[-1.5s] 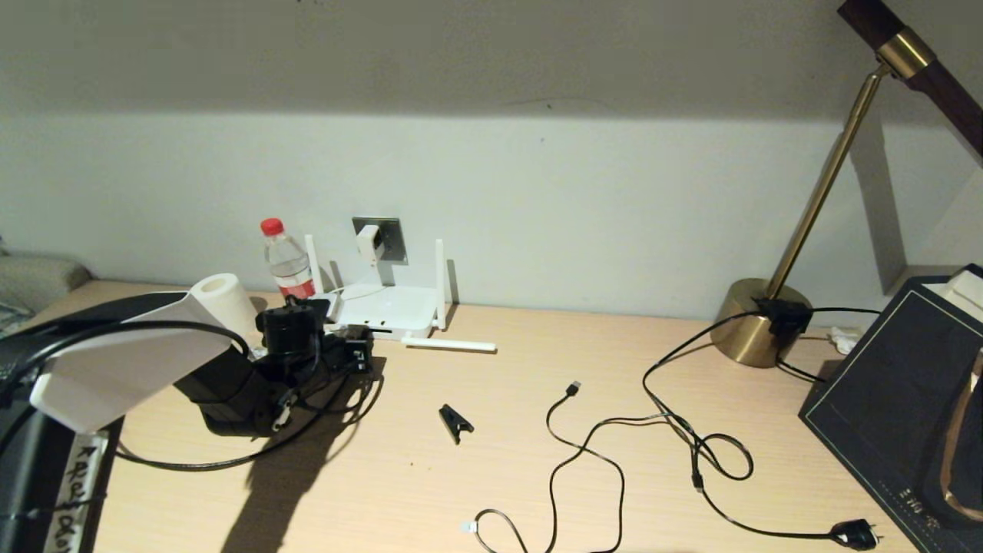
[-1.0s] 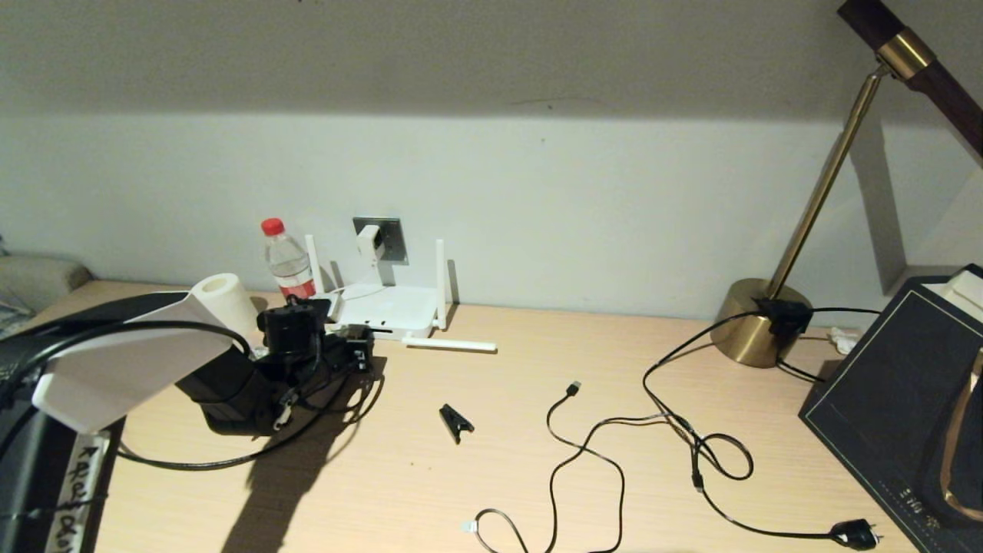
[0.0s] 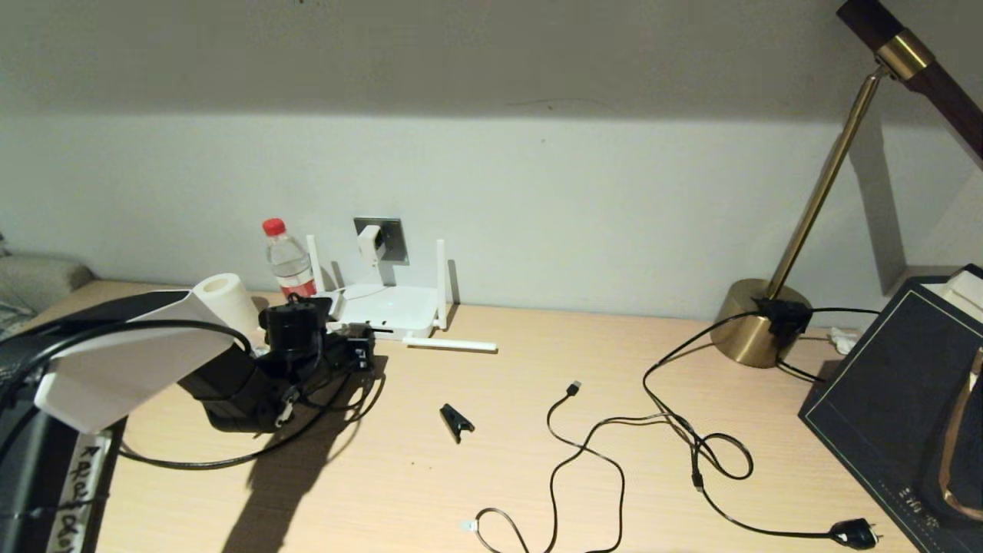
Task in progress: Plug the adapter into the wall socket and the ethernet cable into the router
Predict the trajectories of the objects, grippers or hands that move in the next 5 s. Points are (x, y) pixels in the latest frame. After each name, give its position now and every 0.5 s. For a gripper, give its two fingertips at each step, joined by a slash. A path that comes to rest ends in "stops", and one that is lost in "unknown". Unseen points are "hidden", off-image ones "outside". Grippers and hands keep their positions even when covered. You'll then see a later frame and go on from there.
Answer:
robot's left gripper: (366, 335)/(368, 335) (365, 332)/(368, 332) (365, 333)/(368, 333) (365, 333)/(368, 334) (367, 331)/(369, 331) (359, 327)/(379, 329) (347, 328)/(386, 330) (346, 329)/(393, 333) (345, 321)/(397, 326) (309, 238)/(327, 240) (189, 353)/(191, 354)

